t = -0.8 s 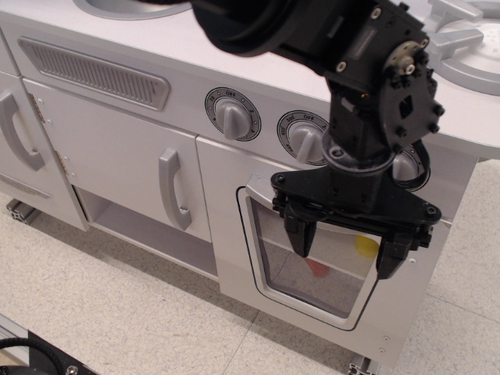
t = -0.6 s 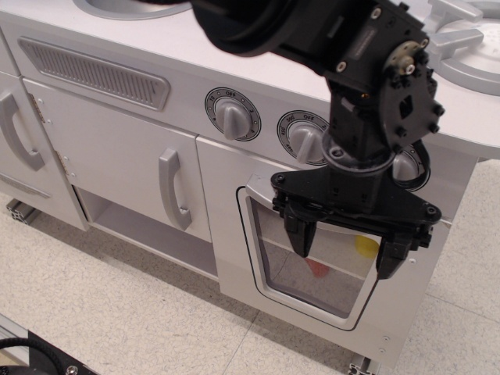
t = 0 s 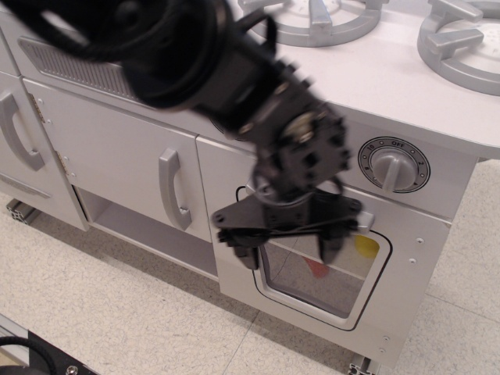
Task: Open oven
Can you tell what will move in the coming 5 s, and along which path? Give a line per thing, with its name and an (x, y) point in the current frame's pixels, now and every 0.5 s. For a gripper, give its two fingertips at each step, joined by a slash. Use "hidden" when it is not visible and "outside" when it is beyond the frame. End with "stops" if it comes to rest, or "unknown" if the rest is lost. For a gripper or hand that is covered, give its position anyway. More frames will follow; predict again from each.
white oven door with window: (312, 258) (312, 258) (312, 258) (312, 258) (312, 258) (312, 258) (312, 258) (305, 281) (304, 296) (304, 301) (304, 301)
black robot gripper: (252, 269)/(328, 263) (236, 266)/(296, 241) (238, 251)/(291, 220) (240, 236)/(285, 199) (243, 233)/(286, 195) (246, 233)/(287, 196) (245, 235)/(288, 198) (241, 277)/(294, 241) (215, 276)/(282, 253) (203, 258)/(273, 242) (203, 235)/(268, 222)

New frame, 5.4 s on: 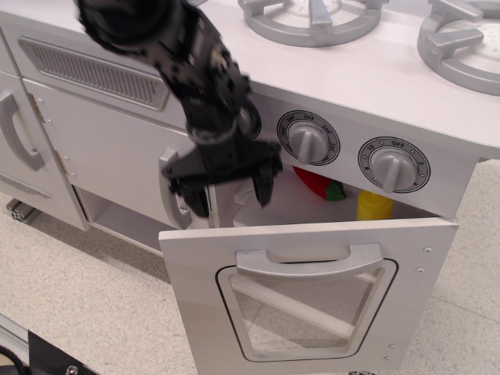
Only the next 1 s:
white oven door with window: (304, 301) (311, 317) (359, 345)
black robot gripper: (203, 217)/(264, 205) (208, 264)/(274, 255) (241, 324)/(315, 321)

